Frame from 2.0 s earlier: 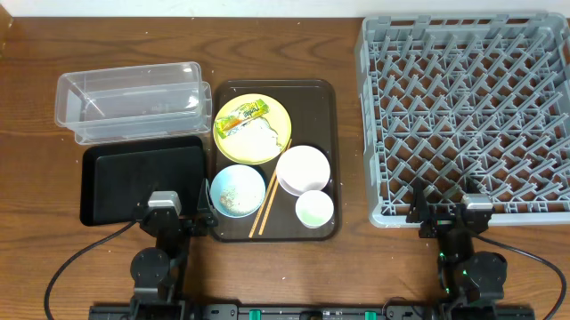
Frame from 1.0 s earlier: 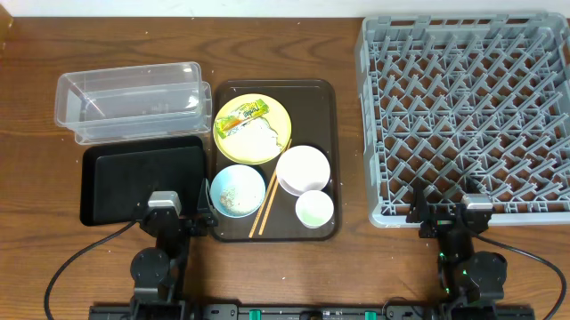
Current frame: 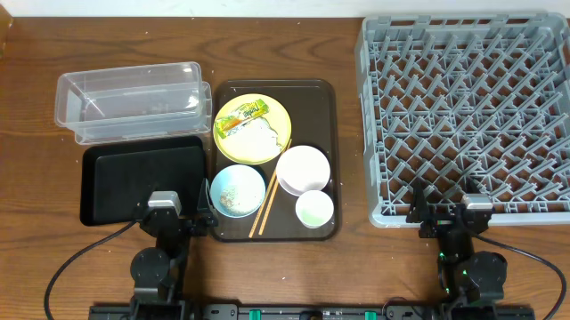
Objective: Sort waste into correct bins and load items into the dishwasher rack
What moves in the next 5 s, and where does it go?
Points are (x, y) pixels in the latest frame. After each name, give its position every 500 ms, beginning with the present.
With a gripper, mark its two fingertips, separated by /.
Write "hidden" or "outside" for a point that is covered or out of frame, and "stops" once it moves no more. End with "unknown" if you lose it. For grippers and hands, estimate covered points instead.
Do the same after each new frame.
robot's left gripper: (160, 183)/(205, 182) (160, 183)/(205, 182) (160, 183)/(205, 182) (163, 190)/(206, 186) (169, 175)/(213, 169) (188, 164)/(229, 158) (223, 113)/(262, 110) (257, 139)/(279, 138) (264, 137)/(265, 137) (181, 83)/(184, 82) (176, 88)/(205, 83)
robot's right gripper: (417, 181)/(465, 181) (417, 181)/(465, 181) (417, 181)/(465, 181) (422, 178)/(471, 181) (426, 158)/(478, 161) (423, 153)/(475, 154) stops

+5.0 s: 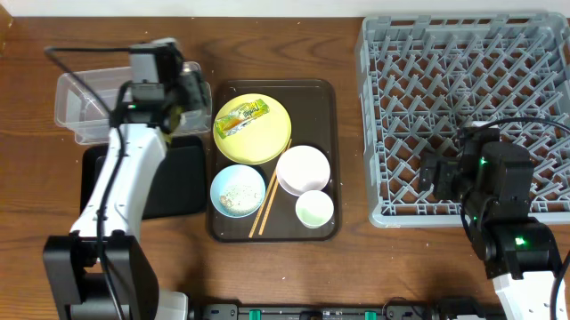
yellow-green snack wrapper: (241, 117) (241, 117) (241, 117) hidden hidden hidden hidden (169, 98) stops
light blue bowl: (238, 190) (238, 190) (238, 190) (238, 190) (238, 190) (238, 190) (238, 190) (238, 190) (238, 190) (236, 186) (211, 173)
rice: (239, 197) (239, 197) (239, 197) (239, 197) (239, 197) (239, 197) (239, 197) (239, 197) (239, 197) (237, 193) (210, 182)
robot's left gripper: (176, 88)/(205, 83) (232, 105)/(259, 123) (228, 106)/(254, 125) (239, 122)/(241, 123) (229, 94)/(230, 94) (142, 85)/(148, 80) (146, 99)/(175, 77) (228, 162)/(262, 152) (255, 185)/(270, 183) (261, 186)/(262, 186) (237, 160)/(238, 160)

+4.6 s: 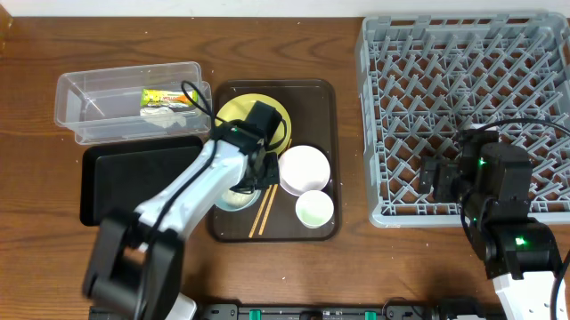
light blue bowl: (235, 185) (205, 171) (179, 158) (167, 152) (164, 150) (161, 148) (160, 148) (160, 148) (186, 160) (219, 176) (240, 186)
rice: (236, 192) (203, 179) (175, 172) (166, 187) stops
robot's left gripper: (262, 182)/(263, 182) (228, 157)/(229, 157) (188, 147)/(189, 147) (161, 139)/(161, 139) (157, 138)/(157, 138) (156, 137)/(156, 136) (156, 139)/(156, 138) (155, 136)/(155, 136) (174, 141)/(174, 141) (251, 176)/(252, 176) (253, 186)/(266, 189)

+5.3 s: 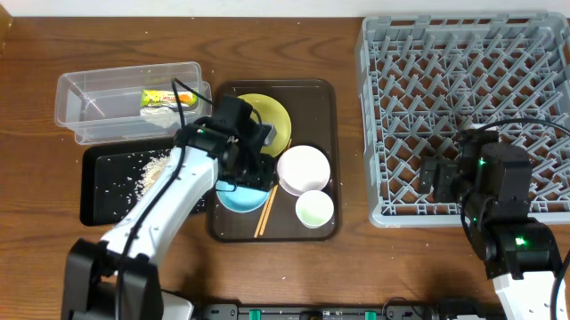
white cup: (314, 209) (312, 209) (310, 198) (306, 150) (314, 129) (326, 140) (326, 140) (326, 137) (366, 109) (426, 46) (420, 33)
robot's left gripper: (263, 176)/(281, 180) (290, 196)/(307, 205) (295, 207)/(296, 207) (282, 127)/(283, 127) (308, 140)/(309, 139) (317, 146)/(317, 146) (317, 147)/(317, 146) (293, 150)/(303, 146) (209, 136)/(225, 132) (196, 137)/(214, 133) (195, 138)/(213, 134)
robot's right gripper: (422, 158)/(474, 160) (422, 159)/(474, 160) (422, 160)/(474, 161) (400, 143)/(445, 142) (346, 162)/(359, 141) (329, 160)/(333, 133) (324, 156)/(327, 139) (325, 146)/(333, 133) (364, 117)/(383, 114) (425, 50)/(454, 49) (414, 34)/(440, 33)

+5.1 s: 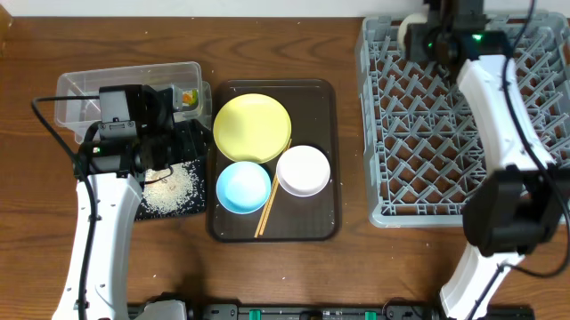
white cup: (415, 33) (396, 50) (385, 56) (382, 68) (383, 67) (383, 67) (383, 67) hidden (383, 67) stops
pale pink bowl: (303, 171) (303, 171) (303, 171) (303, 171) (303, 171) (303, 171) (312, 158) (368, 69) (448, 16) (470, 20) (470, 25)
robot's left gripper: (193, 139)/(211, 135) (191, 141)/(210, 137) (191, 142)/(209, 138) (183, 156)/(205, 151) (172, 166)/(196, 160) stops
robot's right gripper: (405, 43)/(430, 42) (387, 52)/(411, 50) (375, 58)/(406, 56) (370, 57)/(408, 54) (313, 138)/(342, 128) (315, 168)/(331, 164) (327, 163)/(327, 163) (408, 51)/(408, 51) (500, 7)/(500, 7) (486, 38)/(486, 38) (493, 27)/(493, 27)

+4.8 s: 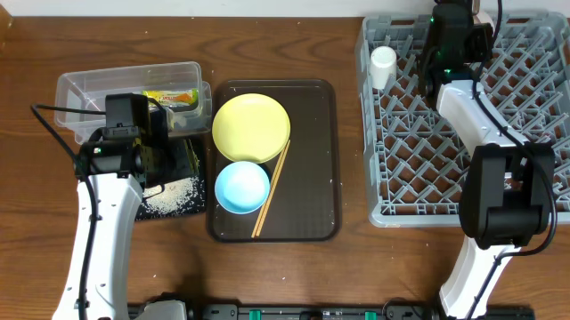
light blue bowl: (242, 188) (242, 188) (242, 188) (242, 188) (242, 188) (242, 188) (242, 188) (236, 195) (237, 197) (290, 125) (400, 54)
pale pink bowl: (471, 24) (468, 27) (448, 39) (429, 50) (424, 53) stops
robot's left gripper: (172, 166)/(196, 160) (172, 166)/(196, 160) (172, 167)/(196, 160) (172, 167)/(197, 161) (145, 187)/(178, 170) (118, 201)/(150, 175) stops
robot's right gripper: (493, 28)/(493, 28) (487, 33)/(487, 33) (460, 50)/(462, 49) (434, 80)/(454, 75) (333, 90)/(357, 82) (262, 171)/(279, 161) (266, 179)/(272, 177) (259, 187)/(261, 187) (261, 185)/(261, 185) (310, 117)/(310, 117) (454, 35)/(454, 35)

